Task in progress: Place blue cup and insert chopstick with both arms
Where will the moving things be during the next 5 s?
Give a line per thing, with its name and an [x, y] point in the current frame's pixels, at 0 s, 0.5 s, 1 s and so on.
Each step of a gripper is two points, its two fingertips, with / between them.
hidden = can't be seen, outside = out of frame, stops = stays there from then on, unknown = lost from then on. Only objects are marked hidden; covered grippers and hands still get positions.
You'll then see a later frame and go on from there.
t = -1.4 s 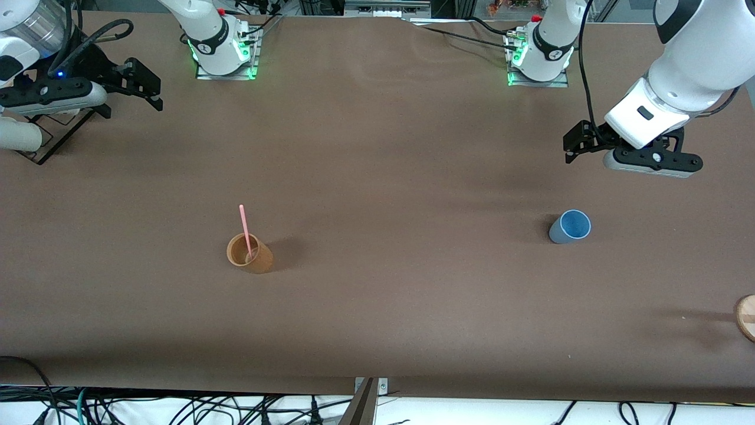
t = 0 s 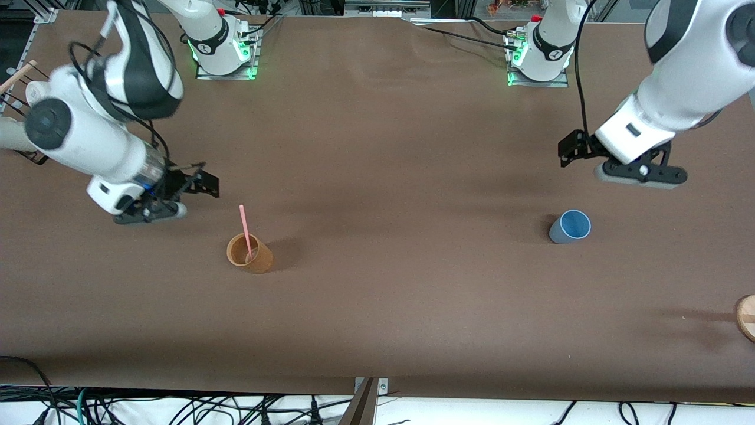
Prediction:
blue cup: [570, 227] [570, 227] [570, 227] [570, 227] [555, 221] [491, 204] [407, 182] [399, 181] stops
pink chopstick: [247, 235] [247, 235] [244, 237] [242, 237] [242, 211] [260, 179] [285, 173] [285, 173] [314, 161] [360, 148] [395, 144]
robot's left gripper: [564, 162]/[608, 168] [556, 208]/[593, 214] [578, 223]/[611, 235] [572, 232]/[589, 238] [572, 230]/[574, 231] [503, 208]/[505, 208] [420, 183]/[422, 183] [403, 182]/[421, 184] [438, 163]/[477, 165] [548, 163]/[595, 167] [582, 151]/[629, 154]
robot's right gripper: [179, 199]/[215, 193] [219, 210]/[251, 205] [233, 214]/[246, 213] [237, 217]/[239, 217] [225, 181]/[227, 181] [244, 144]/[247, 143] [272, 135]/[275, 135] [272, 136]/[274, 136] [293, 127]/[295, 127] [358, 104]/[360, 104] [396, 104]/[398, 104]

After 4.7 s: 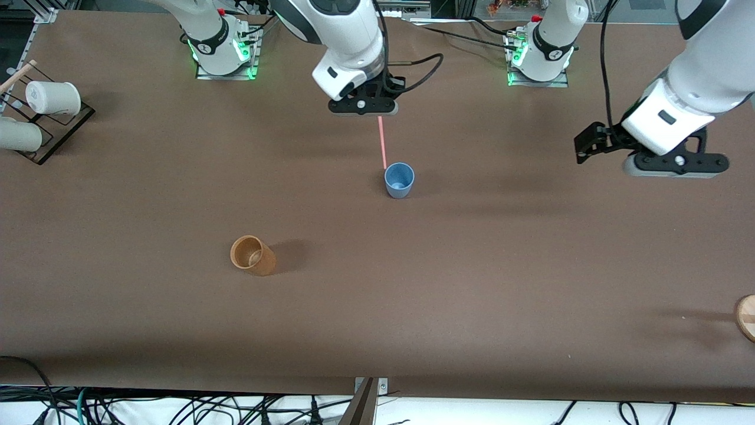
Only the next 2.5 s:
pink chopstick: [382, 143] [403, 145] [402, 153] [400, 162] stops
robot's right gripper: [380, 102]/[382, 102] [403, 105]/[405, 105] [402, 108]/[404, 108] [399, 122]/[407, 123] [347, 121]/[384, 123] [205, 146]/[249, 143]

